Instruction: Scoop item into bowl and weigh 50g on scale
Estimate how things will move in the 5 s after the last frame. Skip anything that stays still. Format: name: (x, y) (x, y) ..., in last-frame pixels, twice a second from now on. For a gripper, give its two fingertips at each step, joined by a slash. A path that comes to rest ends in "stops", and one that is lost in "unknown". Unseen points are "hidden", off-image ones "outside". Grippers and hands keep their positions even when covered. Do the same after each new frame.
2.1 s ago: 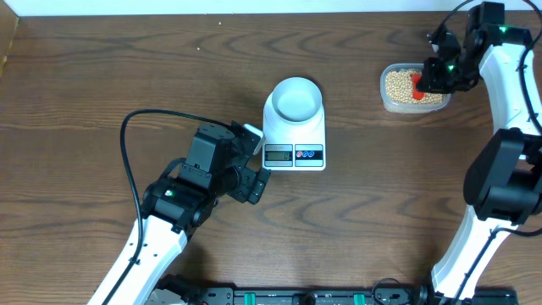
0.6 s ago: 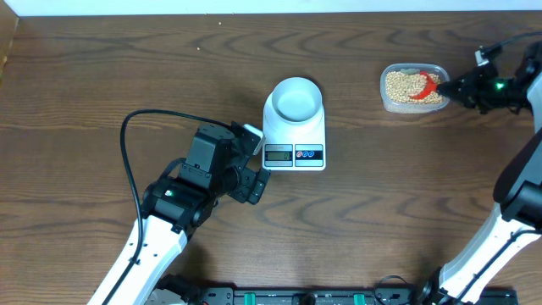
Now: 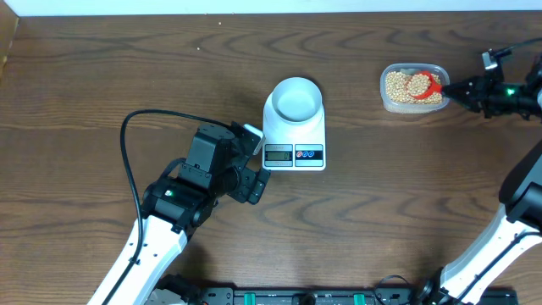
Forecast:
red measuring scoop: (429, 86) (434, 83) (407, 79) (364, 78) (323, 89) (312, 94) (307, 95) (305, 95) (305, 94) (302, 92) (297, 86)
robot's right gripper: (444, 90)/(444, 90) (452, 89)/(452, 89) (424, 84)/(424, 84) (375, 83)/(375, 83) (335, 90)/(335, 90) (327, 93)/(327, 93) (314, 96)/(314, 96) (313, 98)/(313, 98) (312, 96)/(312, 96) (309, 98)/(309, 98) (304, 92)/(304, 92)

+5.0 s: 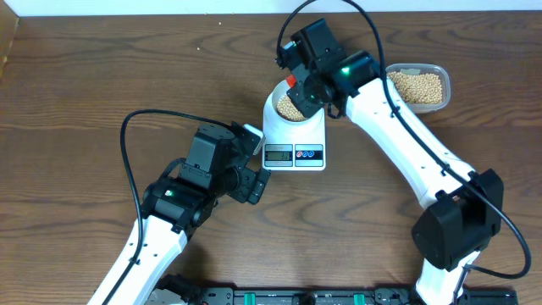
red measuring scoop: (297, 86) (310, 76) (389, 68) (424, 80) (419, 85) (414, 90) (422, 87) (425, 81) (408, 69) (354, 74) (317, 83)
robot's right gripper: (304, 92)/(304, 92) (317, 81)/(317, 81) (410, 73)/(410, 73) (431, 85)/(431, 85) (415, 90)/(415, 90) (419, 91)/(419, 91) (430, 89)/(430, 89) (440, 84)/(440, 84) (428, 73)/(428, 73) (373, 75)/(373, 75) (329, 82)/(329, 82)

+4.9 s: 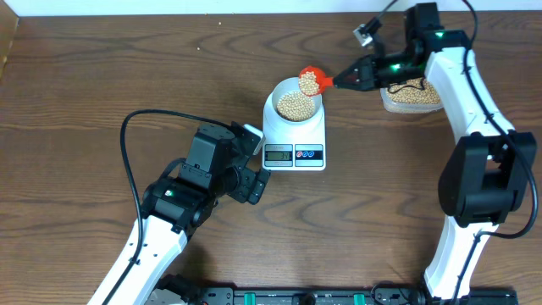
red measuring scoop: (319, 81) (306, 88) (308, 84) (306, 85) (307, 84) (306, 84) (307, 84) (309, 83) (308, 86) (306, 90) (308, 92)
robot's right gripper: (334, 82)/(334, 82) (316, 87)/(316, 87) (317, 85)/(317, 85) (314, 86)/(314, 86) (316, 85)/(316, 85) (317, 84)/(317, 84) (322, 80)/(322, 80) (324, 82)/(324, 82) (318, 88)/(318, 88) (317, 90)/(317, 90) (319, 93)/(319, 93)

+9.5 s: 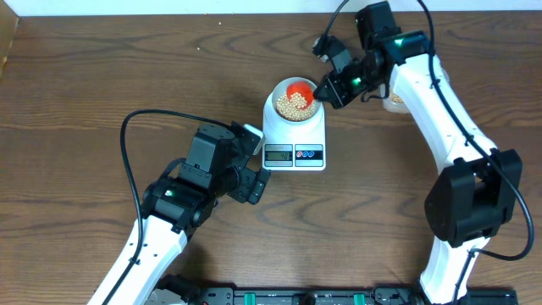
robot's right gripper: (315, 96)/(315, 96) (315, 96)/(315, 96) (321, 92)/(321, 92) (326, 88)/(326, 88) (324, 91)/(324, 91) (318, 94)/(318, 94) (318, 94)/(318, 94) (317, 96)/(317, 96) (313, 96)/(313, 96) (311, 97)/(311, 97) (323, 87)/(323, 87)

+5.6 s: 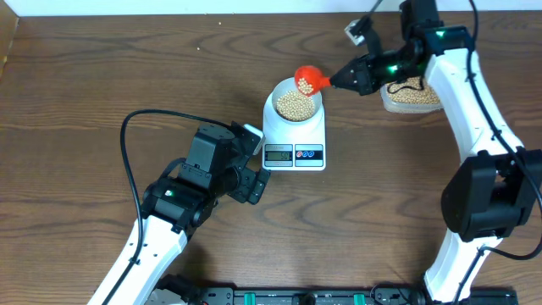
red measuring scoop: (316, 80) (375, 78) (443, 77) (433, 74) (428, 77) (423, 80) (412, 91) (414, 98) stops
robot's right gripper: (332, 81)/(332, 81) (398, 78)/(398, 78) (461, 82)/(461, 82) (440, 75)/(440, 75) (437, 73)/(437, 73) (426, 71)/(426, 71) (410, 80)/(414, 86) (392, 83)/(418, 115) (391, 91)/(429, 110) (416, 117)/(467, 123) (439, 152)/(500, 157)

